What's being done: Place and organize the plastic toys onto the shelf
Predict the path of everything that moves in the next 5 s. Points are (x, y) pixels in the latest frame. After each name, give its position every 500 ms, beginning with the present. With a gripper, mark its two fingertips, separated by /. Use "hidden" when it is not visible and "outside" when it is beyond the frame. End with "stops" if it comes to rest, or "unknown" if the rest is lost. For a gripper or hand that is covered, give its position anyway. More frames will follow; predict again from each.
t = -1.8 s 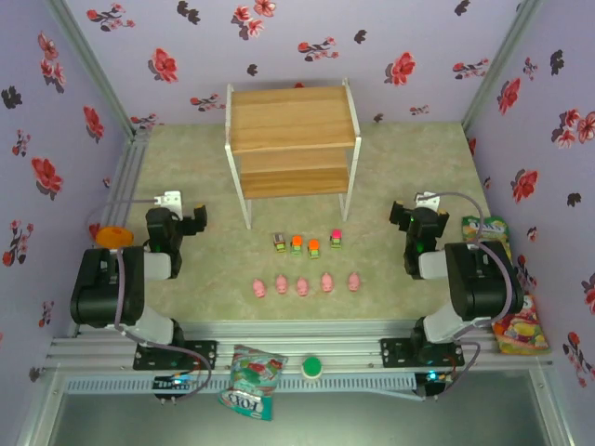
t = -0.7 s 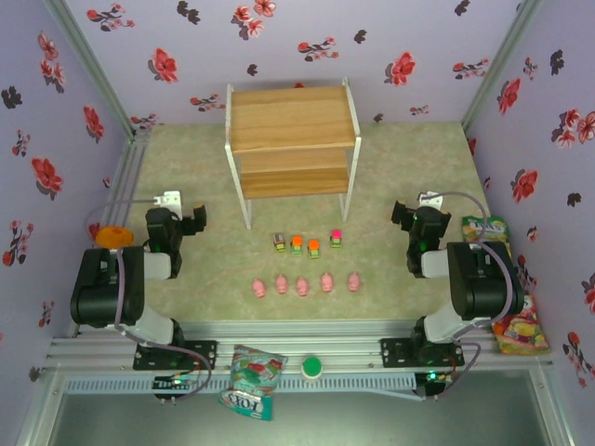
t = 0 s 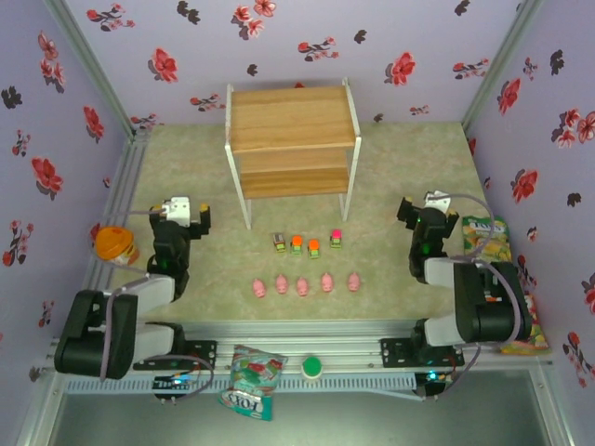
robot's left gripper: (165, 204)/(200, 204) (174, 198)/(212, 196) (183, 221)/(220, 217) (192, 235)/(223, 233) (205, 241)/(233, 241) (216, 243)/(243, 245) (222, 242)/(248, 245) (223, 242)/(249, 244) stops
robot's right gripper: (413, 200)/(445, 209) (421, 188)/(452, 204) (404, 198)/(439, 213) (367, 232)/(404, 237) (343, 258)/(378, 257) (342, 278)/(370, 280) (342, 286)/(365, 288) (345, 286)/(364, 289) stops

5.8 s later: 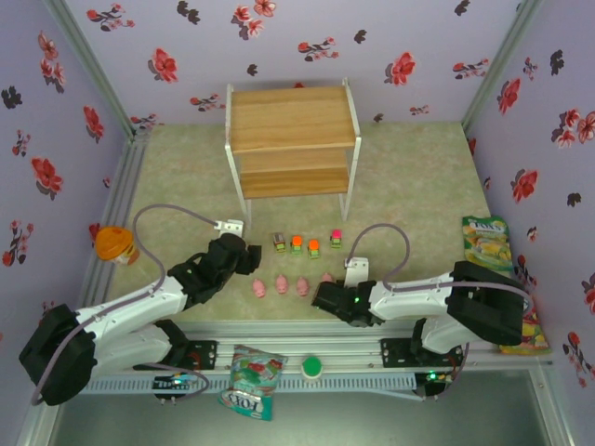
robot's left gripper: (230, 243)/(255, 247) (231, 243)/(255, 246) (232, 243)/(256, 246) (239, 244)/(263, 249) (247, 244)/(270, 251) stops
robot's right gripper: (346, 283)/(359, 284) (349, 280)/(355, 281) (347, 271)/(353, 271) (342, 244)/(348, 244) (333, 216)/(340, 216) (328, 199)/(335, 198) (326, 193)/(332, 193) (329, 188)/(335, 187) (328, 185)/(335, 185) stops

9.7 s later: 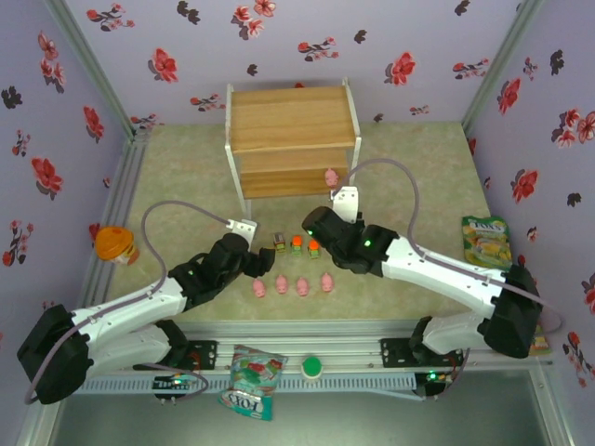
robot's left gripper: (246, 241)/(271, 249) (250, 245)/(274, 253) (249, 258)/(274, 267) (246, 262)/(272, 271) stops
robot's right gripper: (331, 214)/(348, 215) (330, 240)/(353, 239) (322, 264)/(342, 263) (316, 277)/(335, 276) (318, 284)/(336, 284) (319, 286)/(336, 286) (320, 283)/(337, 284) (323, 282)/(339, 282) (322, 282)/(336, 283) stops

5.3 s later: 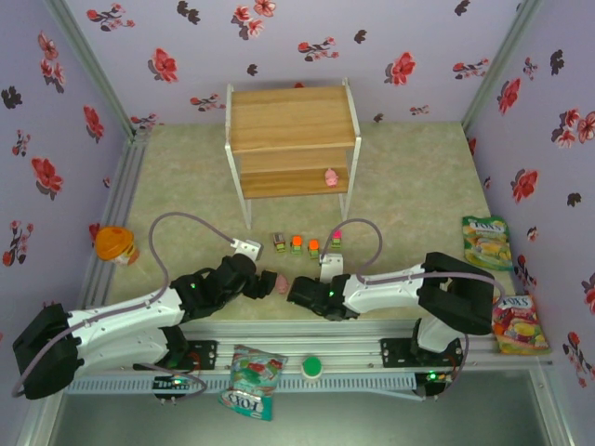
robot's right gripper: (325, 283)/(332, 283) (327, 275)/(335, 275) (327, 252)/(335, 252) (325, 230)/(332, 230) (323, 207)/(331, 207) (319, 191)/(327, 192) (314, 183)/(322, 183) stops

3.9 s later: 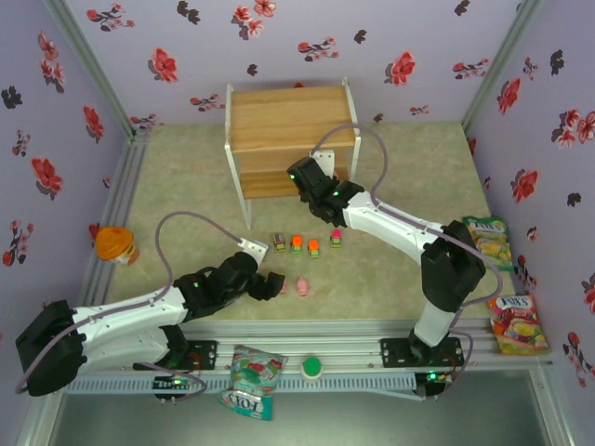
robot's left gripper: (256, 264)/(280, 275) (256, 265)/(280, 276) (256, 265)/(280, 276) (256, 265)/(280, 276) (256, 265)/(280, 276) (256, 264)/(280, 276) (256, 264)/(280, 276) (253, 263)/(278, 274) (245, 273)/(271, 280) (245, 284)/(269, 287) (246, 288)/(270, 289)
robot's right gripper: (315, 181)/(324, 181) (313, 181)/(324, 182) (312, 181)/(324, 182) (310, 180)/(323, 180) (310, 180)/(323, 181) (312, 182)/(326, 182) (311, 192)/(326, 192) (330, 206)/(344, 206) (347, 225)/(362, 226) (353, 234)/(367, 234) (353, 236)/(367, 237)

